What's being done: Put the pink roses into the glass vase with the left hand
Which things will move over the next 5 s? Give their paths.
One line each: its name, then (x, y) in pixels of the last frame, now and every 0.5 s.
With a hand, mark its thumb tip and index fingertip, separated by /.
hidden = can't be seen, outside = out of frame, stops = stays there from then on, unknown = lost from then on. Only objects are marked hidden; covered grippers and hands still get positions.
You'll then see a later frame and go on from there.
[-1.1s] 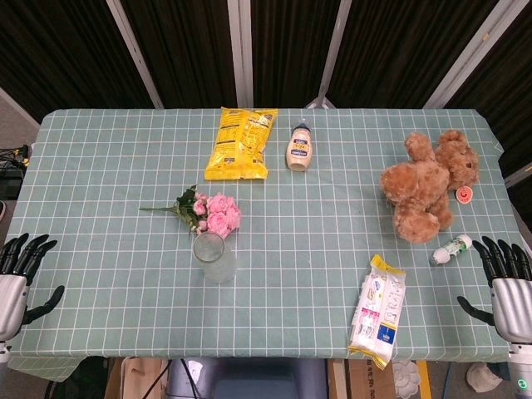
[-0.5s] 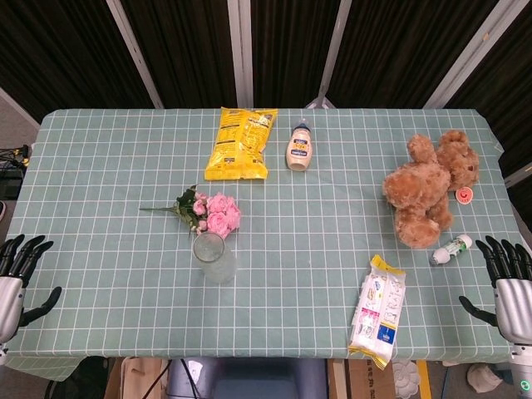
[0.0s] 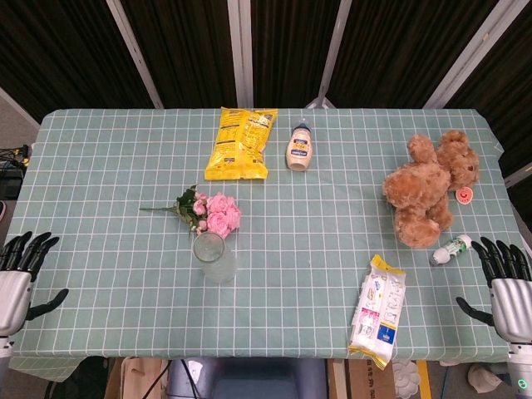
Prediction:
pink rose bouquet: (205, 212) (205, 212) (205, 212) (205, 212) (205, 213) (205, 214) (194, 208) (149, 179) (116, 174) (137, 192) (199, 216)
left robot hand: (67, 290)/(59, 239) (106, 254)/(111, 202) (159, 240)/(167, 193) (186, 234)/(196, 192) (201, 229)/(214, 192) (204, 227)/(215, 197) (192, 218)/(200, 188) (144, 201)/(147, 153) (117, 189)/(123, 142) (140, 200)/(153, 158) (193, 237)/(198, 191)
right robot hand: (456, 298)/(472, 242) (454, 298)/(469, 242) (454, 298)/(468, 242) (453, 298)/(465, 243) (451, 299)/(463, 244) (452, 299)/(464, 244) (450, 300)/(462, 244) (447, 301)/(459, 245) (448, 301)/(461, 245) (451, 300)/(466, 244) (455, 299)/(472, 243)

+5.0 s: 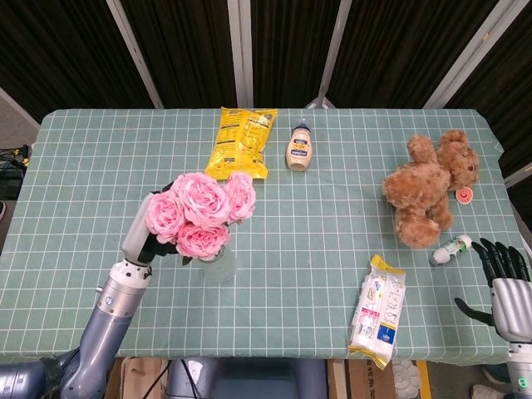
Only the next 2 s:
pink rose bouquet: (199, 216) (214, 227) (211, 237) (197, 252) (187, 251)
left robot hand: (193, 237)/(198, 191) (205, 249)/(212, 199) (204, 256)/(218, 198) (188, 260)/(209, 196) (153, 258)/(158, 185)

